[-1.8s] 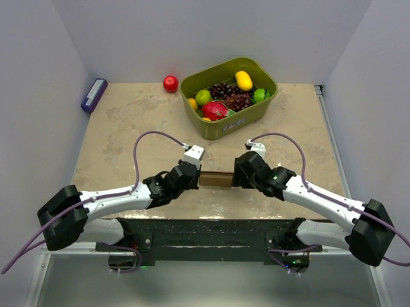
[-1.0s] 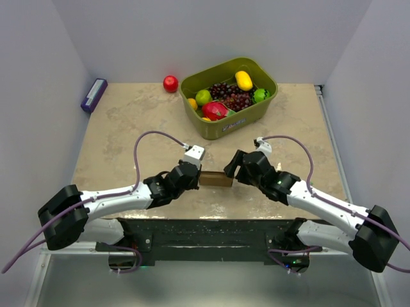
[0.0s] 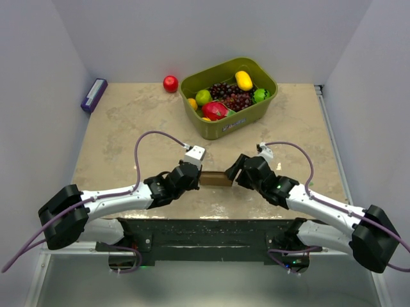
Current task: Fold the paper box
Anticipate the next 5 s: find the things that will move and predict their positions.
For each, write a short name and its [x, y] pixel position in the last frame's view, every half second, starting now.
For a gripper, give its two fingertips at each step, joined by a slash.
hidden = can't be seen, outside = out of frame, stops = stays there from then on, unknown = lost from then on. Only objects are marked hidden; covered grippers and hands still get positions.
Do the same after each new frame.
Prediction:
robot's left gripper: [199, 174]/[199, 174] [199, 174]/[199, 174] [199, 174]/[199, 174] [195, 177]/[200, 179] [193, 173]/[204, 178] [196, 159]/[205, 161] [196, 167]/[204, 168] [198, 169]/[204, 170] [198, 173]/[203, 174] stops

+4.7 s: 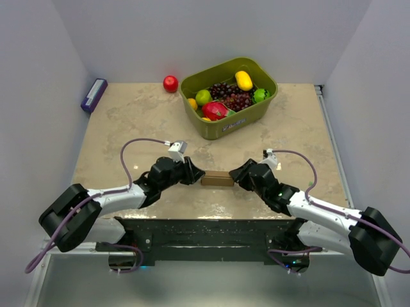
robot's left gripper: [201, 172]/[204, 173] [200, 172]/[204, 173] [201, 174]/[204, 175] [203, 174]/[206, 175] [207, 164]/[210, 165] [204, 163]/[207, 164] [198, 163]/[211, 169] [194, 168]/[208, 174] [196, 172]/[207, 176] [198, 171]/[208, 173] [204, 176]/[207, 177]
robot's right gripper: [231, 173]/[236, 176] [232, 173]/[236, 176] [232, 173]/[236, 176] [234, 173]/[237, 175] [236, 167]/[240, 168] [233, 166]/[236, 166] [228, 165]/[244, 168] [229, 169]/[245, 172] [228, 172]/[243, 175] [229, 173]/[243, 176] [231, 175]/[237, 177]

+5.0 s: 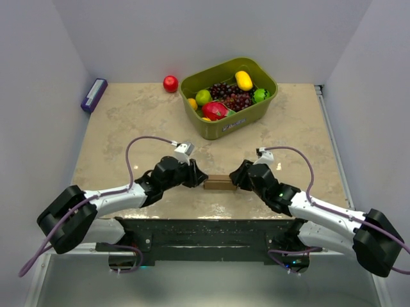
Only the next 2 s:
robot's left gripper: [204, 175]/[207, 176] [205, 181]/[209, 183] [192, 191]/[205, 201] [171, 161]/[187, 163] [152, 140]/[170, 140]
robot's right gripper: [231, 175]/[238, 177] [232, 178]/[238, 179] [233, 185]/[249, 187] [244, 163]/[263, 168] [265, 147]/[284, 153]

